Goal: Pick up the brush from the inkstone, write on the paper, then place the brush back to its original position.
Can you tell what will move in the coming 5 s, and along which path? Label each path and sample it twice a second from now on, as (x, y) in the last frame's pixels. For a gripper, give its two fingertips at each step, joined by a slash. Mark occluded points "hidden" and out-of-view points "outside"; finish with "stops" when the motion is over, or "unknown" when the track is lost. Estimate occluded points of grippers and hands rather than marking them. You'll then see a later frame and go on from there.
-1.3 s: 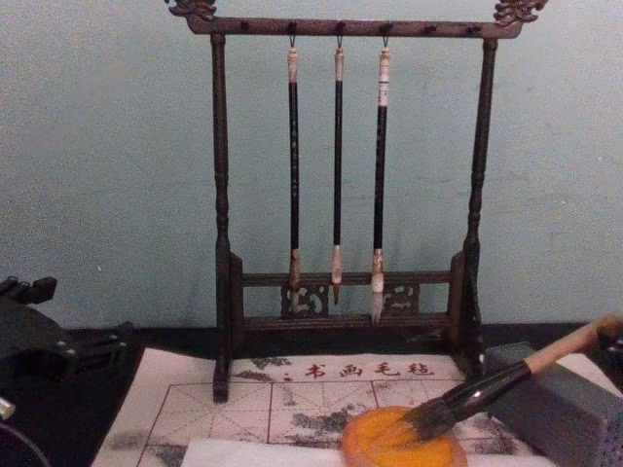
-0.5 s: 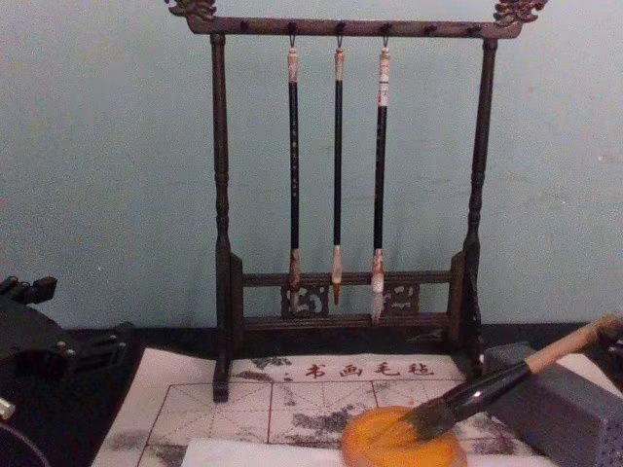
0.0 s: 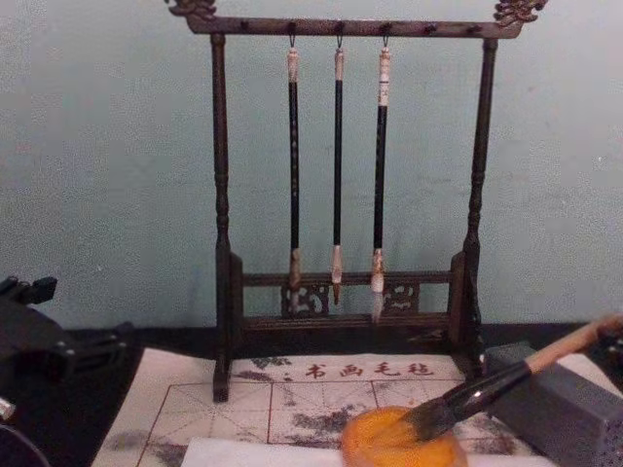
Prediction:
right gripper: (621, 290)/(604, 338) outside outside outside (604, 311)/(621, 360) (601, 305)/(621, 354) (594, 293)/(621, 344) (592, 287)/(621, 339) (592, 283)/(621, 336) (592, 279)/(621, 333) (593, 285)/(621, 335)

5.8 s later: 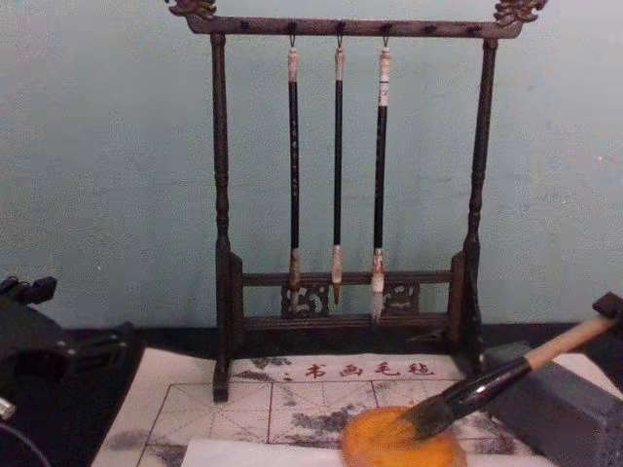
large calligraphy brush with black and wooden handle: (491, 383) (491, 383) (495, 369) (505, 338) (520, 346) (537, 364) (554, 392) (573, 427) (589, 441) (595, 451) (595, 461)
right gripper: (600, 306)/(621, 319) (600, 306)/(621, 319) (607, 296)/(621, 310) (620, 269)/(621, 283) outside outside outside outside outside outside outside

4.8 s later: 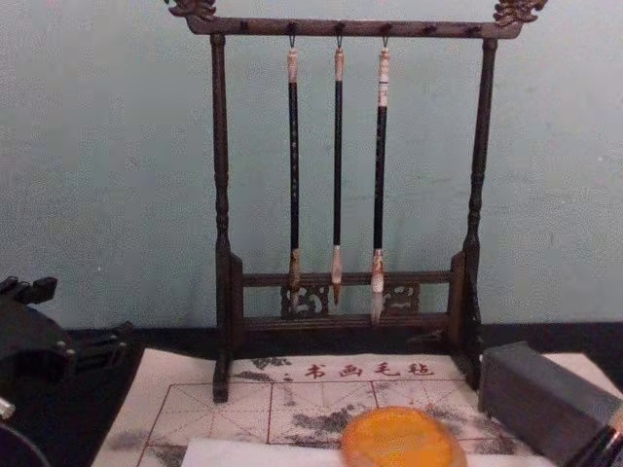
large calligraphy brush with black and wooden handle: (597, 458) (592, 465) (598, 465) hidden hidden hidden hidden hidden hidden (621, 389) (609, 372)

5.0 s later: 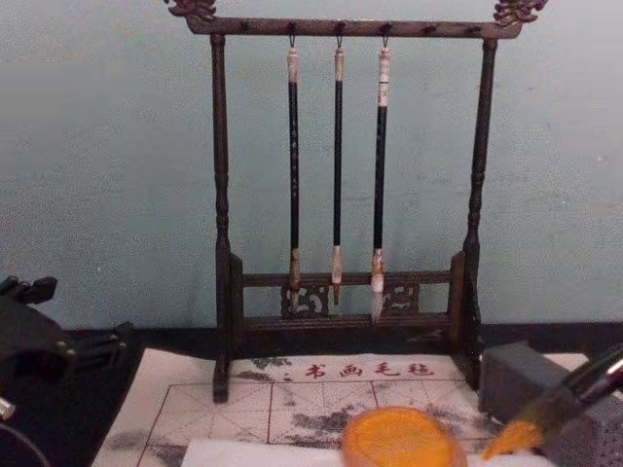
large calligraphy brush with black and wooden handle: (609, 372) (564, 350) (535, 354) (514, 364) (505, 372) (497, 380) (492, 385) stops
right gripper: outside outside outside outside outside outside (597, 297)/(617, 311) (597, 297)/(617, 311) (596, 297)/(620, 313) (590, 283)/(621, 325) (589, 274)/(621, 323)

